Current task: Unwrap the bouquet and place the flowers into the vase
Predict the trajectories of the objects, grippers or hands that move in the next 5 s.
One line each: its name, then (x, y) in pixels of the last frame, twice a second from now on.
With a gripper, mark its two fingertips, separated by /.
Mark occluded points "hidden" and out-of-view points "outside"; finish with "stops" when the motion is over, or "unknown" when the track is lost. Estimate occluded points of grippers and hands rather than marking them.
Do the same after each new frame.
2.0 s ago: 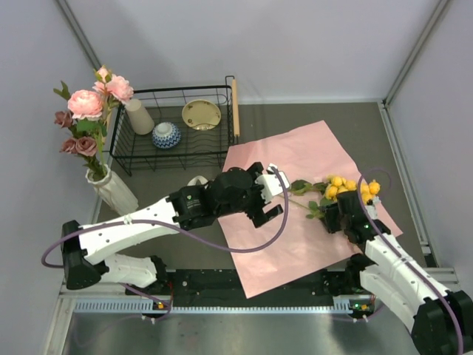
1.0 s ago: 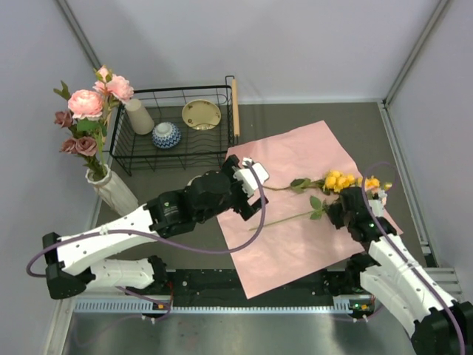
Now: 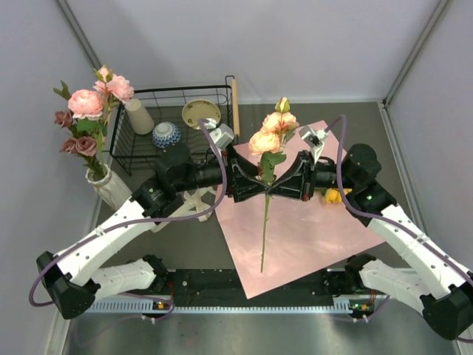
peach rose stem: (272, 163) (260, 159) (249, 155) (211, 150) (74, 136) (53, 114) (49, 108) (68, 120) (68, 138) (77, 163) (80, 163)
robot's left gripper: (263, 171)/(270, 186) (270, 173)/(273, 180) (271, 175)/(271, 176) (235, 151)/(236, 152) (86, 136)/(88, 136) (66, 121)/(68, 121) (58, 117)/(60, 116) (82, 129)/(84, 129) (77, 147)/(79, 147) (73, 172)/(97, 157) (57, 155)/(90, 134)
robot's right gripper: (267, 189)/(267, 188) (264, 192)/(264, 192) (262, 197)/(262, 192) (264, 183)/(272, 173) (267, 178)/(277, 169) (267, 178)/(278, 169) (270, 179)/(280, 169) (270, 180)/(280, 170) (270, 183)/(281, 172) (270, 184)/(280, 174) (262, 185)/(273, 181)

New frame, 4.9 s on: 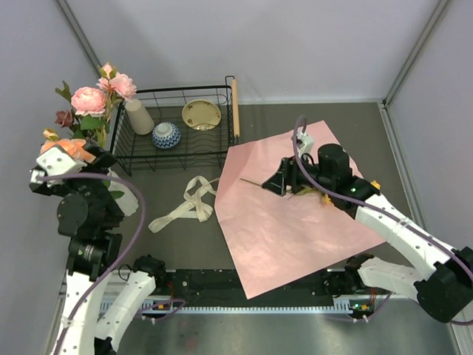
yellow rose stem: (316, 190) (316, 190) (317, 189) (318, 188) (318, 187) (316, 185) (308, 180) (299, 184) (301, 200) (302, 204) (298, 196)
robot's left gripper: (56, 160)/(88, 138) (122, 114)/(159, 130) (243, 158)/(256, 178) (260, 182)/(273, 203) (256, 185)/(269, 206) (255, 185)/(269, 205) (258, 186)/(271, 206) (266, 191)/(280, 207) (267, 192)/(282, 208) (266, 193)/(280, 209) (264, 191)/(278, 207)
robot's right gripper: (262, 184)/(273, 179) (276, 187)/(287, 195) (305, 200)/(310, 210) (312, 190)/(317, 201) (310, 187)/(314, 194) (317, 181)/(317, 181) (309, 174)/(309, 174) (298, 180)/(299, 180) (303, 195)/(314, 203) (299, 204)/(306, 212) (303, 198)/(305, 199)

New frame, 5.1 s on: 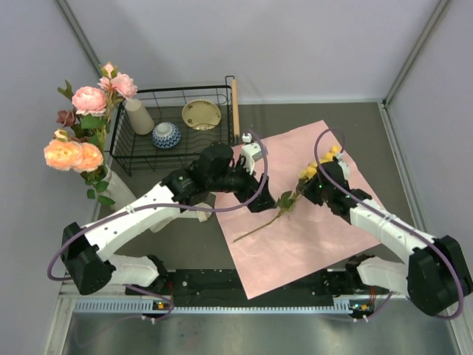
yellow rose stem: (297, 192) (288, 177) (278, 161) (278, 162) (276, 163) (275, 163) (261, 152) (220, 135) (167, 118) (115, 101) (121, 107)
robot's left gripper: (262, 189)/(276, 204) (248, 177)/(255, 189) (260, 190)/(259, 199) (268, 190)/(267, 195) (273, 189)/(273, 193) (275, 190)/(275, 191) (270, 185)/(270, 185) (215, 154)/(215, 154) (120, 125)/(120, 125) (108, 124)/(108, 124) (112, 127)/(112, 127)
robot's right gripper: (300, 190)/(301, 190) (272, 180)/(272, 179) (271, 177)/(271, 176) (271, 179)/(271, 177) (270, 179)/(270, 178) (269, 180)/(269, 179) (269, 184)/(269, 168) (269, 180)/(276, 165) stops

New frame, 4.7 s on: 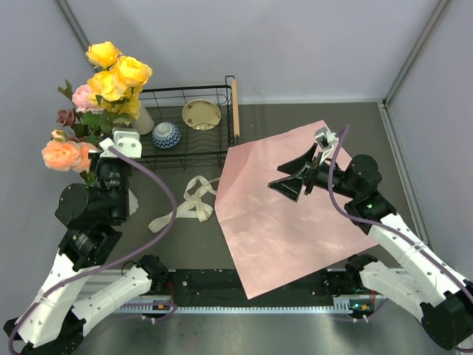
peach rose stem: (78, 164) (76, 165) (75, 165) (76, 165) (76, 167) (76, 173) (76, 179) (76, 176) (74, 176) (71, 174) (70, 173)
yellow rose stem: (117, 105) (124, 108) (126, 110) (125, 113) (120, 116) (107, 120) (95, 124) (82, 126) (76, 135) (90, 123) (96, 123)
pink rose stem: (100, 108) (100, 107) (100, 106) (98, 103) (92, 100) (78, 99) (64, 98) (84, 93) stops
mauve rose stem: (80, 143) (80, 143) (80, 143) (79, 142) (74, 142) (59, 142) (45, 142) (60, 132) (62, 140) (63, 134) (64, 132)
robot's left gripper: (110, 126)/(110, 126) (111, 126)/(111, 126) (112, 128)/(112, 128) (111, 135)/(111, 135) (114, 145)/(114, 145) (109, 156)/(109, 156) (98, 156)/(98, 156) (94, 156)/(94, 156) (93, 163)/(93, 163) (87, 171)/(102, 162) (87, 174)/(105, 164)

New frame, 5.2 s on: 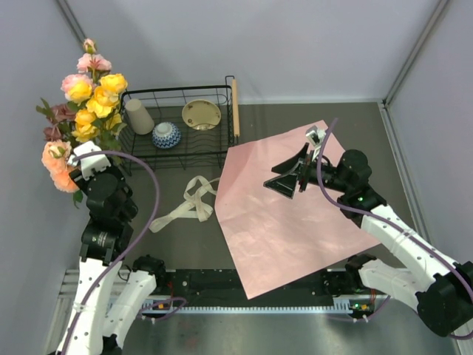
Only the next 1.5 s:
robot's left gripper: (86, 171)/(100, 163) (84, 169)/(86, 168) (63, 171)/(87, 157) (118, 136)/(148, 142)

